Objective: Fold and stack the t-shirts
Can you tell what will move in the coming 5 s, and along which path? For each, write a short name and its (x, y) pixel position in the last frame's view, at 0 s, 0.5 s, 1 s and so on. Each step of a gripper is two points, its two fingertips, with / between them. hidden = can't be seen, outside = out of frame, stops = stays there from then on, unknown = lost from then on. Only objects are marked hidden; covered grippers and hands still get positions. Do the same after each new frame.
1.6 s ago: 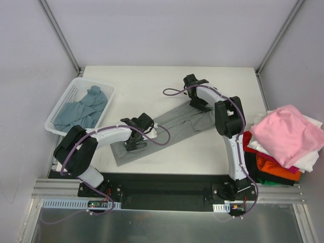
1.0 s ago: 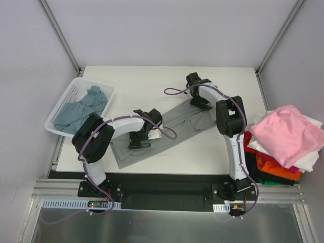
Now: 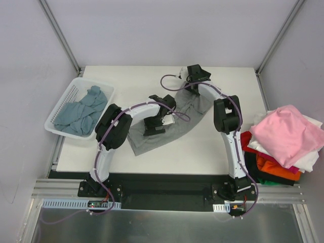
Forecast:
gray t-shirt: (170, 119) (172, 114) (173, 113) (172, 116) (174, 117) (176, 117) (178, 118) (178, 118) (179, 119) (180, 117) (181, 115)
robot's left gripper: (142, 119)/(146, 135) (149, 116)/(151, 132) (152, 117)/(154, 133) (154, 125)/(154, 142) (161, 130)/(160, 146) (174, 133)/(171, 149) (178, 133)/(175, 150) (178, 135)/(176, 152) (178, 134)/(175, 151) (178, 129)/(176, 146) (178, 122)/(176, 139)
robot's right gripper: (201, 90)/(208, 77) (195, 82)/(201, 69) (191, 77)/(196, 65) (191, 77)/(196, 64) (188, 76)/(194, 63) (184, 76)/(189, 63) (182, 77)/(186, 64) (180, 76)/(185, 63) (183, 77)/(188, 65) (187, 72)/(194, 60) (188, 68)/(195, 55)

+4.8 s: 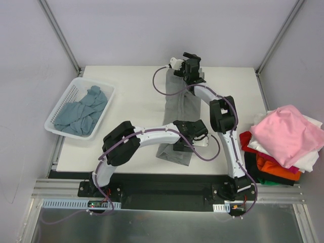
robot's left gripper: (178, 126)/(176, 143) (175, 113)/(175, 132) (148, 88)/(156, 105) (139, 90)/(151, 103) (135, 106)/(146, 118) (137, 114)/(146, 127) (137, 118)/(145, 130) (132, 127)/(139, 139) (127, 124)/(135, 136) (121, 105)/(132, 119) (111, 91)/(125, 103)
robot's right gripper: (187, 67)/(194, 55) (195, 69)/(202, 56) (199, 91)/(207, 77) (184, 133)/(190, 118) (176, 145)/(182, 130) (179, 151)/(184, 135) (177, 157)/(183, 140) (173, 163)/(177, 146) (168, 159)/(174, 143) (167, 147)/(171, 129) (160, 143)/(160, 125)

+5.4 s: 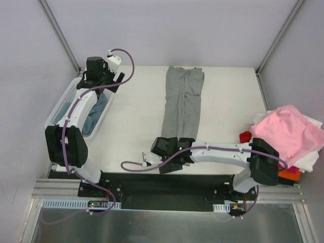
gray t-shirt: (181, 114) (181, 114) (181, 114) (181, 114) (181, 114) (182, 116) (180, 127) (180, 124) (181, 117) (181, 114) (181, 114)
robot's left gripper: (100, 74)/(116, 83) (100, 77)/(116, 85) (100, 81)/(116, 89) (100, 82)/(116, 90) (117, 87)/(131, 97) (119, 83)/(133, 94) (122, 84)/(135, 94) (123, 85)/(137, 95) stops
robot's right gripper: (175, 163)/(171, 144) (171, 162)/(167, 145) (170, 162)/(167, 145) (173, 163)/(170, 148) (172, 159)/(171, 151) (172, 157)/(172, 156) (168, 171)/(168, 171) (171, 158)/(171, 158) (176, 135)/(176, 135) (178, 121)/(178, 121) (178, 124)/(178, 117)

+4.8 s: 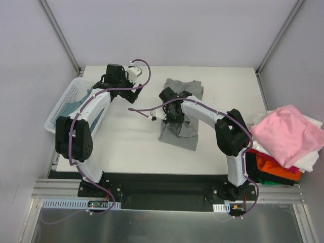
robot's right gripper: (179, 122)/(179, 121) (179, 120)/(179, 111) (187, 111)/(187, 102) (183, 109)/(184, 98) (187, 133)/(187, 118) (185, 135)/(186, 120) (186, 131)/(186, 125) (189, 124)/(189, 124) (197, 121)/(198, 115) (193, 117)/(196, 103) (184, 118)/(187, 107)

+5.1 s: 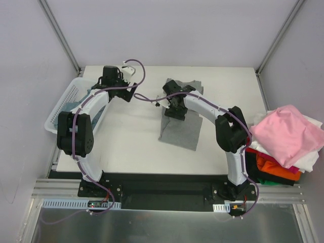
robot's right gripper: (182, 118)/(185, 107) (176, 119)/(178, 108) (174, 117)/(175, 115) (173, 117)/(173, 117) (168, 115)/(168, 115) (168, 118)/(169, 110) (173, 125)/(176, 111) (180, 122)/(184, 108) (186, 113)/(191, 99) stops

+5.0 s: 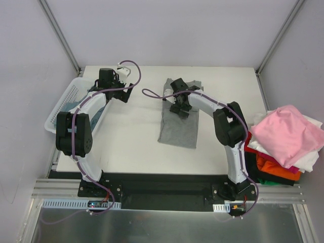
gray t-shirt: (181, 113) (181, 113) (181, 113) (181, 113) (181, 113) (181, 116) (181, 119) (179, 127) (179, 119) (180, 116) (182, 114)
robot's left gripper: (115, 89)/(130, 96) (115, 89)/(129, 97) (115, 89)/(129, 96) (112, 88)/(126, 95) (109, 87)/(124, 94) (109, 88)/(124, 94) (108, 89)/(123, 95) (109, 91)/(123, 97) stops
robot's right gripper: (186, 114)/(191, 101) (186, 118)/(191, 103) (186, 142)/(189, 127) (183, 149)/(184, 134) (183, 150)/(184, 136) (185, 147)/(186, 139) (183, 147)/(183, 146) (178, 158)/(178, 158) (178, 133)/(178, 132) (184, 111)/(184, 111) (190, 106)/(190, 105)

